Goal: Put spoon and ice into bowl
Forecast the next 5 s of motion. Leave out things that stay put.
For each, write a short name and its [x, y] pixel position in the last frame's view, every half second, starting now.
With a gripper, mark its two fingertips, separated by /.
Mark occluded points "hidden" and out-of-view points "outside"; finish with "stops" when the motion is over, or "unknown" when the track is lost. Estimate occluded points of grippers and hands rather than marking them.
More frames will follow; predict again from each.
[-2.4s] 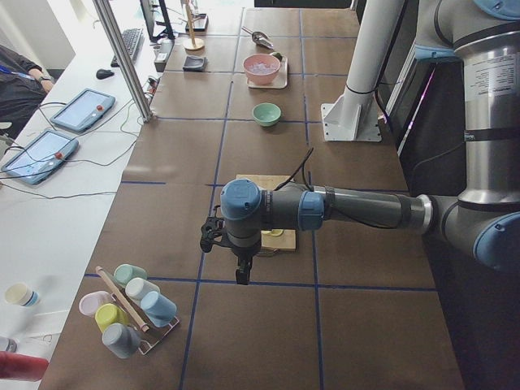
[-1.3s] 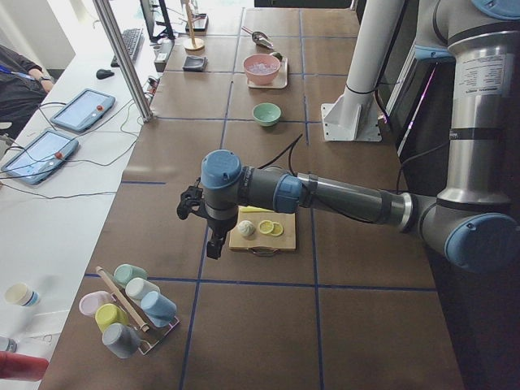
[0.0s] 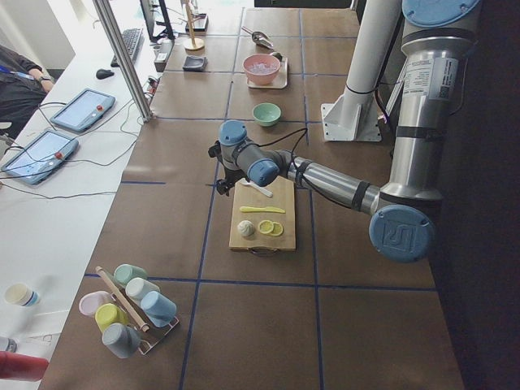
white plastic spoon: [256, 188] [256, 188] [256, 188] [256, 188] [256, 188] [257, 185] [258, 183] [261, 174] [266, 146] [271, 119] [270, 118]
robot's left gripper: [229, 194]/[248, 182] [242, 189]/[258, 178] [244, 190]/[258, 178] [245, 190]/[260, 178] [249, 191]/[263, 179] [252, 192]/[262, 183] [256, 189]/[260, 185] [259, 181]/[262, 179] [258, 148]/[260, 145] [270, 120]/[272, 118] [276, 111]/[277, 109]

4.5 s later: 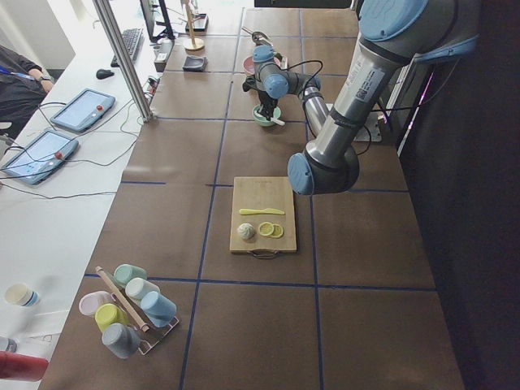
robot's left gripper: [269, 121]/[271, 119] [275, 111]/[277, 109] [272, 111]/[279, 102] [264, 115]/[274, 103] [248, 133]/[261, 122] [232, 158]/[243, 142] [229, 209]/[235, 188] [234, 250]/[241, 223] [240, 254]/[247, 225] [242, 253]/[249, 224] [244, 256]/[251, 227]
robot's right gripper: [274, 2]/outside [274, 2]/outside [274, 2]/outside [273, 2]/outside [268, 1]/outside [265, 3]/outside [258, 12]/[256, 7] [255, 26]/[253, 19] [257, 48]/[255, 39] [259, 65]/[255, 56] [261, 69]/[254, 61]

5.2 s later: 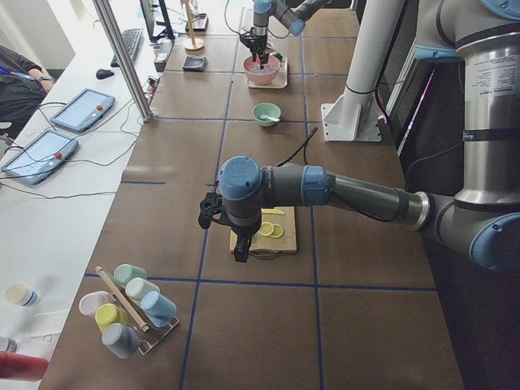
clear ice cube: [264, 67] [264, 67] [265, 66] [265, 64] [265, 65] [264, 73] [264, 90] [263, 106] [263, 114] [264, 117] [265, 119]
robot's right gripper: [262, 68]/[254, 61] [264, 67]/[257, 61] [265, 68]/[260, 63] [264, 67]/[262, 65] [265, 63]/[263, 61] [265, 72]/[266, 70] [267, 92]/[267, 89] [265, 109]/[266, 106] [263, 113]/[264, 110] [261, 113]/[265, 105] [243, 94]/[248, 84]

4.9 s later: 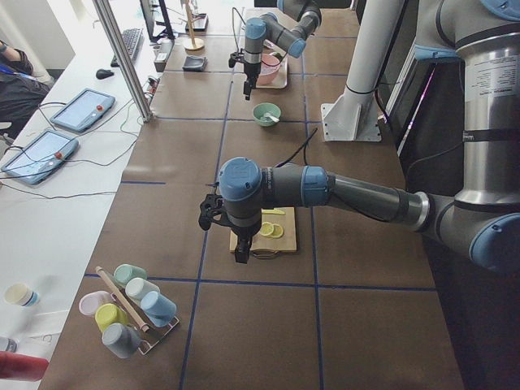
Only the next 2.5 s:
robot's left gripper: [246, 257]/[252, 228] [247, 265]/[253, 236] [248, 270]/[254, 240] [248, 272]/[254, 243] [244, 269]/[251, 239] [243, 266]/[250, 237]
robot's right gripper: [247, 100]/[253, 89] [231, 68]/[233, 59] [236, 32]/[234, 24] [259, 10]/[255, 3] [277, 0]/outside outside

